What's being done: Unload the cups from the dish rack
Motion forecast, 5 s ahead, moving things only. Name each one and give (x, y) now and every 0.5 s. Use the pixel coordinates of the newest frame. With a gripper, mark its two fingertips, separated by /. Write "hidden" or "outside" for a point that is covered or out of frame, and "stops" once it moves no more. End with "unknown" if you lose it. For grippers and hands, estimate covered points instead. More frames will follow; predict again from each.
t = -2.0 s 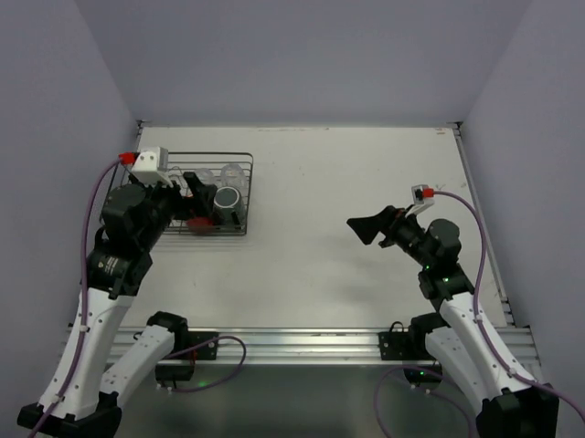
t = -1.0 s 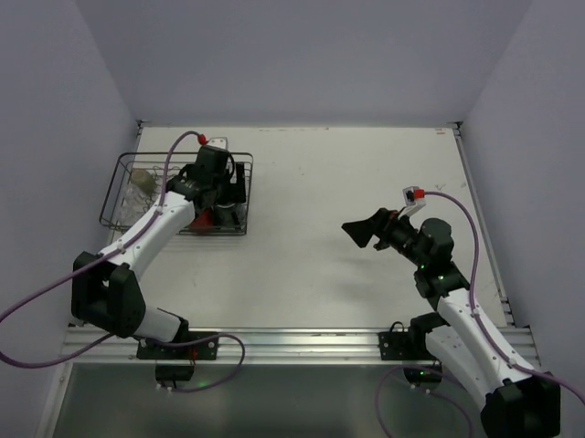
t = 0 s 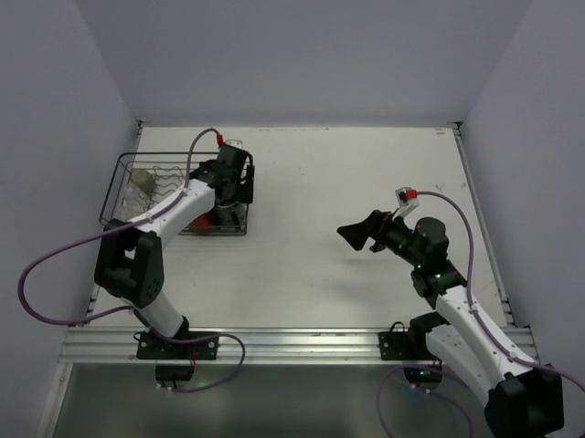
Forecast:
dark grey mug: (228, 204) (228, 204) (228, 203) (226, 194) (225, 186) (248, 181) (267, 193) (278, 204) (308, 198) (330, 179) (329, 192)
robot's left gripper: (213, 194)/(244, 196) (215, 195)/(243, 195) (212, 191)/(241, 191) (205, 183)/(236, 182) (201, 177)/(233, 176) (219, 172)/(248, 170) (243, 184)/(265, 183) (255, 185)/(270, 185) (195, 189)/(227, 188) (193, 209)/(226, 208) (187, 210)/(219, 207)
robot's right gripper: (339, 228)/(357, 226) (338, 228)/(357, 226) (335, 231)/(353, 228) (311, 229)/(325, 226) (286, 213)/(297, 214) (278, 208)/(284, 211) (275, 203)/(278, 203) (278, 200)/(277, 200) (299, 180)/(300, 180) (321, 182)/(323, 181) (318, 196)/(320, 196)

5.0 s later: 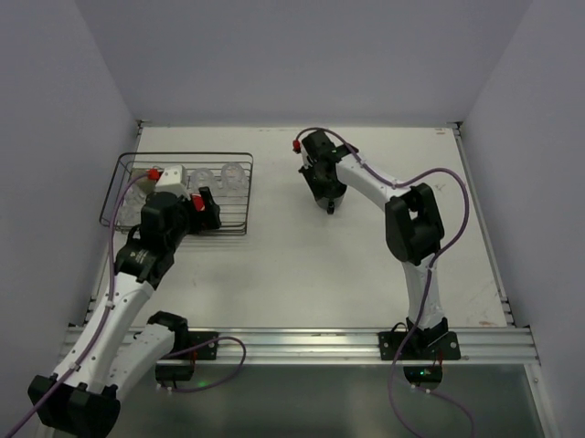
red mug: (199, 214) (199, 214) (199, 214) (199, 214) (207, 212) (227, 204) (247, 209) (252, 211) (274, 207) (336, 175) (383, 189)
robot's left gripper: (186, 210)/(219, 207) (178, 209)/(211, 203) (178, 208)/(209, 199) (179, 210)/(210, 202) (183, 209)/(208, 201) (193, 193)/(219, 186) (230, 203)/(244, 206) (238, 206)/(248, 211) (236, 202)/(250, 210) (203, 200)/(231, 204) (203, 211)/(232, 215)
robot's right gripper: (318, 197)/(319, 197) (305, 199)/(329, 189) (303, 201)/(328, 188) (292, 208)/(315, 193) (280, 213)/(301, 196) (272, 210)/(286, 203) (271, 206)/(278, 204) (263, 210)/(264, 210) (268, 207)/(268, 207) (336, 159)/(336, 159) (372, 189)/(372, 189)

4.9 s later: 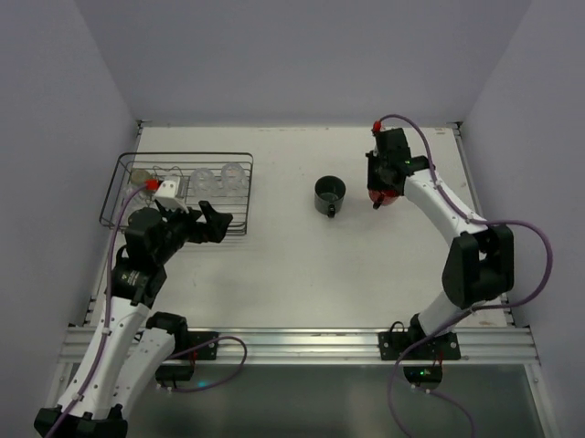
red mug: (385, 188) (372, 193) (367, 193) stops
large clear tumbler: (204, 183) (204, 183) (204, 183) (204, 183) (204, 183) (208, 184) (224, 190) (240, 195) (255, 197) (282, 196) hidden
robot's left gripper: (203, 211)/(232, 215) (203, 212)/(232, 215) (199, 213)/(228, 213) (189, 187)/(219, 180) (188, 183)/(217, 175) (193, 185)/(212, 180) (183, 174)/(203, 167) (219, 196)/(233, 194) (236, 204)/(244, 208) (230, 202)/(247, 210) (226, 218)/(250, 229)
robot's right gripper: (372, 183)/(373, 183) (360, 191)/(361, 191) (351, 189)/(359, 188) (350, 179)/(371, 180) (342, 204)/(360, 203) (337, 204)/(353, 202) (307, 215)/(318, 210) (272, 211)/(281, 209) (261, 203)/(263, 202) (277, 197)/(277, 197) (402, 163)/(402, 163)

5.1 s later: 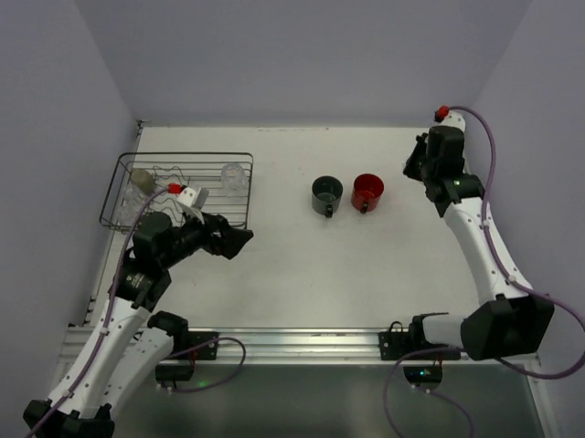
large clear tumbler: (234, 179) (234, 179) (234, 179) (234, 179) (234, 179) (234, 179) (234, 175) (249, 176) (262, 203) (271, 196) (340, 190)
robot's left gripper: (229, 220)/(252, 232) (226, 223)/(251, 236) (218, 210)/(247, 214) (221, 179)/(252, 175) (213, 167)/(243, 162) (221, 170)/(246, 168) (217, 163)/(239, 161) (233, 170)/(247, 174) (249, 193)/(254, 199) (241, 190)/(251, 198) (224, 213)/(248, 223)
robot's right gripper: (411, 162)/(411, 162) (401, 196)/(402, 196) (395, 180)/(417, 184) (366, 199)/(386, 200) (350, 211)/(367, 209) (340, 217)/(357, 214) (334, 218)/(351, 214) (302, 208)/(311, 202) (269, 206)/(274, 196) (266, 203)/(267, 203) (374, 164)/(375, 164)

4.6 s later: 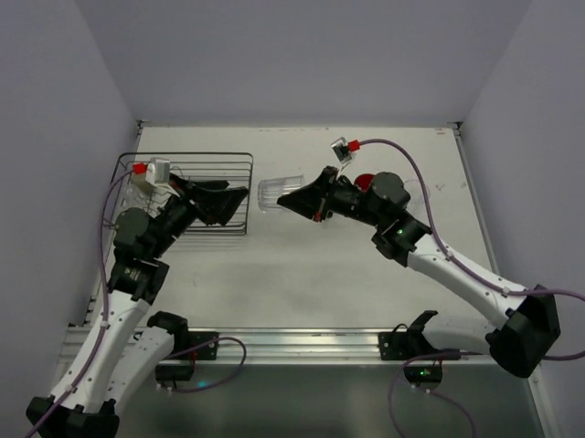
large clear tumbler: (282, 193) (355, 189) (414, 186) (415, 188) (415, 189) hidden (415, 189) stops
robot's left gripper: (228, 182)/(246, 189) (228, 222)/(251, 233) (242, 234)/(263, 252) (241, 234)/(263, 252) (240, 233)/(262, 249) (221, 214)/(250, 216) (149, 170)/(180, 154) (126, 183)/(151, 166) (121, 185)/(142, 170) (123, 191)/(141, 178) (121, 194)/(138, 181)
robot's right gripper: (279, 198)/(279, 198) (392, 169)/(394, 169) (404, 179)/(406, 179) (408, 183)/(409, 183) (398, 184)/(414, 185) (351, 185)/(377, 184) (321, 232)/(339, 225) (320, 231)/(336, 223) (318, 233)/(334, 225) (315, 235)/(331, 228) (313, 237)/(329, 230)

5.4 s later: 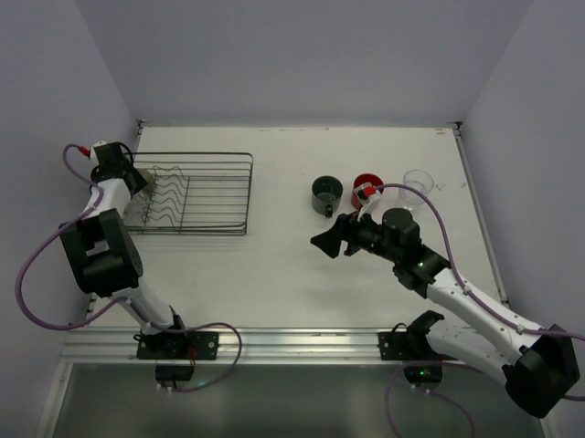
small clear glass: (134, 195) (134, 193) (132, 164) (215, 180) (233, 197) (244, 203) hidden hidden hidden (342, 248) hidden
robot's left gripper: (125, 195)/(138, 185) (125, 192)/(139, 182) (112, 164)/(126, 152) (201, 182)/(210, 178) (221, 195)/(225, 196) (231, 201)/(234, 203) (211, 184)/(228, 186) (191, 201)/(219, 203) (188, 206)/(217, 207) (148, 210)/(181, 197) (118, 204)/(143, 186)
robot's right gripper: (312, 238)/(327, 231) (310, 241)/(325, 233) (309, 239)/(325, 231) (305, 232)/(313, 222) (254, 216)/(259, 208) (242, 208)/(245, 204) (264, 218)/(264, 218) (328, 252)/(329, 251) (325, 258)/(340, 251) (323, 235)/(348, 226) (320, 245)/(339, 236)

